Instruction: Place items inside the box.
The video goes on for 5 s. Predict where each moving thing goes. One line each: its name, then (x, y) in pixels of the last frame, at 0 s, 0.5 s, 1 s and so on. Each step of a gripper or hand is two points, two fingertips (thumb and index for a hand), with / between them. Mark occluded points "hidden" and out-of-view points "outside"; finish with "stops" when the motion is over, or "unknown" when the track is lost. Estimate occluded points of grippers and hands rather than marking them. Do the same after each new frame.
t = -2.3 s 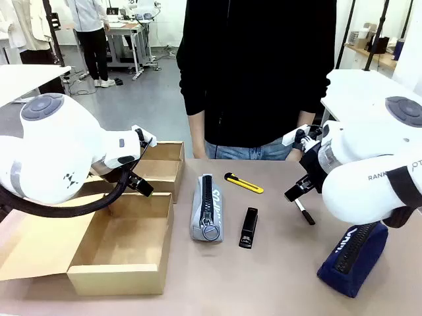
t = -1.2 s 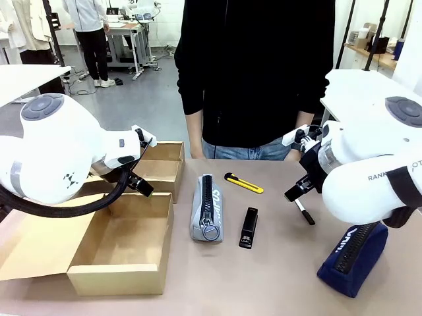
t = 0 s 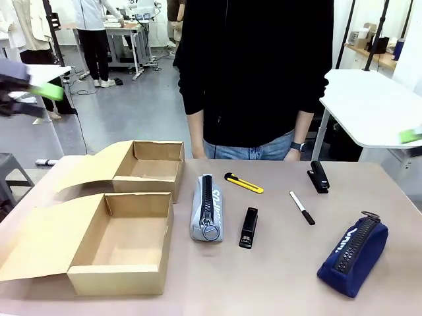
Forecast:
white pen with black cap: (303, 208) (303, 208) (303, 208) (303, 208) (302, 202) (301, 188) (287, 163) (225, 127) (164, 153) (141, 175) (141, 176)
hand on the left: (206, 165)/(201, 173) (205, 165)/(200, 173) (204, 164)/(200, 172) (204, 163)/(199, 172) (204, 162)/(198, 170) (203, 159)/(198, 166) (209, 150)/(206, 157) (212, 124)/(212, 139) (168, 148)/(162, 159) (158, 158)/(151, 162) (185, 140)/(181, 140)
hand on the right: (283, 165)/(286, 174) (282, 165)/(285, 174) (280, 165)/(284, 174) (290, 168)/(294, 179) (298, 173)/(302, 185) (302, 181)/(308, 190) (292, 171)/(297, 179) (241, 124)/(243, 134) (252, 145)/(256, 154) (269, 164)/(273, 173) (266, 163)/(270, 172)
robot's left gripper: (43, 97)/(34, 116) outside outside stops
robot's right gripper: (420, 156)/(414, 137) outside outside outside outside outside outside (398, 211)/outside (390, 213)/(416, 239) (339, 195)/(361, 224) (344, 218)/(375, 244)

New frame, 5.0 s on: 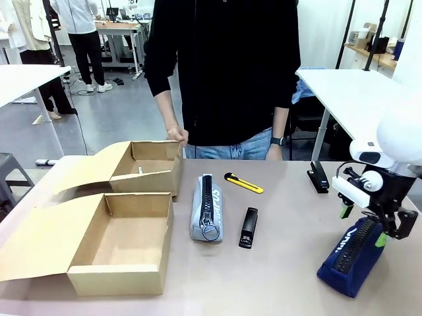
black stapler: (249, 228) (249, 228) (249, 228) (249, 228) (249, 228) (249, 228) (249, 228) (227, 206) (191, 169) (164, 152) (149, 165)
navy blue pencil case: (354, 255) (354, 255) (354, 255) (359, 264) (367, 262) (387, 244) (396, 231) (402, 222) (413, 209) (384, 214) (292, 246)
hand on the left: (185, 140)/(181, 140) (184, 155)/(178, 161) (189, 161)/(183, 169) (184, 159)/(178, 168) (191, 161)/(186, 169) (209, 148)/(207, 159) (248, 183)/(243, 199) (241, 194)/(232, 209) (198, 163)/(185, 172) (167, 151)/(153, 156) (155, 166)/(144, 171)
hand on the right: (266, 163)/(270, 172) (268, 162)/(272, 171) (270, 165)/(273, 174) (268, 163)/(272, 172) (270, 165)/(273, 173) (275, 165)/(278, 174) (283, 164)/(286, 173) (285, 164)/(288, 172) (282, 165)/(286, 173) (281, 165)/(284, 174) outside
robot's right gripper: (344, 218)/(375, 244) (338, 230)/(368, 254) (342, 251)/(361, 265) (351, 261)/(360, 269) (358, 265)/(361, 267) (382, 260)/(383, 261) (402, 239)/(402, 240) (385, 211)/(383, 211) outside (391, 191)/(389, 189) (248, 251)/(245, 251)

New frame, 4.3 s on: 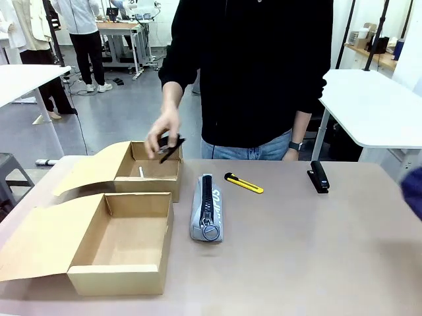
black stapler: (169, 147) (155, 160) (144, 170) (144, 170) hidden hidden (144, 170) hidden hidden hidden hidden
navy blue pencil case: (421, 201) (329, 233) (250, 253) (203, 223) (112, 208) (112, 222) (121, 225) (123, 227) (116, 231) (114, 234) (115, 234)
hand on the left: (171, 145)/(157, 151) (159, 160)/(148, 165) (156, 164)/(147, 168) (181, 128)/(171, 132) outside outside (183, 156)/(178, 164) (207, 148)/(203, 158) (238, 164)/(232, 173) (237, 166)/(230, 174) (218, 147)/(211, 155)
robot's right gripper: outside (294, 215)/(292, 214) (240, 258)/(237, 258) (199, 217)/(196, 215) (115, 207)/(112, 205) (116, 216)/(113, 214) (129, 218)/(126, 216) (126, 224)/(124, 223) (116, 225)/(114, 224) (122, 227)/(119, 227) (134, 234)/(104, 222)

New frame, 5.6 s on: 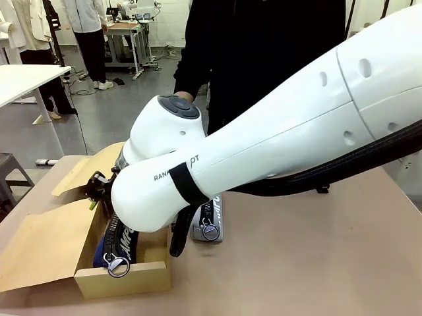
hand on the left: outside outside (168, 165)/(161, 175) (175, 163)/(168, 169) (193, 161)/(188, 169) (185, 161)/(180, 169) (182, 161)/(176, 169) (189, 160)/(183, 168) (202, 177)/(195, 187) (215, 198)/(208, 210) (218, 195)/(211, 211)
robot's right gripper: (123, 225)/(95, 209) (128, 209)/(93, 183) (178, 185)/(152, 151) (191, 173)/(168, 137) (315, 164)/(308, 120) (411, 196)/outside (407, 204)/outside (411, 200)/outside (398, 204)/(407, 162) (343, 179)/(326, 156) (352, 174)/(331, 157)

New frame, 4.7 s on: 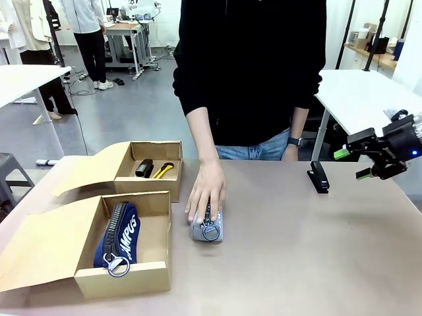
black stapler: (318, 177) (318, 177) (318, 177) (318, 177) (321, 177) (324, 178) (337, 200) (333, 207) (305, 207) (271, 208) (237, 208)
gray pencil case: (207, 209) (210, 196) (166, 130) (160, 155) (162, 160) (163, 165) stops
hand on the left: (221, 206)/(214, 220) (216, 188)/(210, 205) (164, 125)/(162, 143) (162, 155)/(158, 176) (166, 155)/(160, 171) (169, 156)/(162, 166) (183, 157)/(177, 163) (188, 159)/(182, 167) (180, 155)/(172, 162) (170, 148)/(160, 155) (160, 142)/(148, 148)
hand on the right: (281, 163)/(284, 172) (278, 163)/(282, 172) (275, 165)/(278, 174) (274, 165)/(278, 174) (273, 165)/(276, 174) (271, 165)/(275, 174) (266, 164)/(269, 173) (263, 163)/(267, 172) (236, 160)/(238, 171) (202, 157)/(202, 170) (169, 153)/(166, 168)
robot's right gripper: (354, 176)/(334, 157) (345, 169)/(321, 158) (333, 180)/(309, 174) (318, 177)/(314, 176) (321, 178)/(313, 176) (323, 178)/(315, 176) (339, 207)/(329, 207) (333, 207)/(323, 208) (208, 204)/(194, 203) (171, 207)/(158, 207) (182, 198)/(169, 198)

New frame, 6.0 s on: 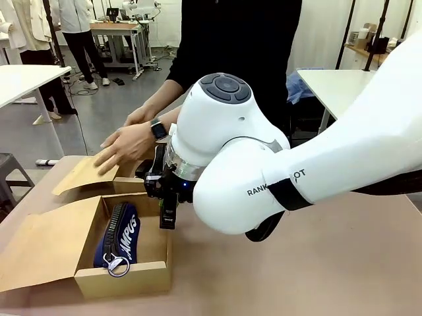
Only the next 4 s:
black stapler: (169, 209) (169, 209) (170, 230) (249, 222) (266, 219) (262, 220) (258, 220) (236, 217) (160, 201)
cardboard box with lid: (134, 171) (132, 163) (144, 162) (148, 166) (149, 168) stops
hand on the left: (140, 128)/(124, 134) (109, 113)/(111, 128) (137, 96)/(128, 105) (171, 121)/(162, 123) (181, 132)/(173, 133) (185, 137)/(178, 139) (189, 142)/(183, 145) (190, 146)/(185, 150) (182, 147)/(177, 155)
hand on the right: (102, 145)/(95, 165) (90, 149)/(86, 174) (120, 126)/(113, 139) (159, 151)/(158, 160) (179, 155)/(180, 164) (194, 151)/(196, 160) (209, 147)/(211, 155) (221, 144)/(224, 152) outside
robot's right gripper: (168, 210)/(155, 209) (168, 210)/(155, 209) (173, 225)/(160, 224) (233, 216)/(221, 213) (264, 215)/(252, 211) (264, 215)/(252, 211) (276, 219)/(265, 214) (228, 214)/(216, 210) (155, 202)/(142, 199)

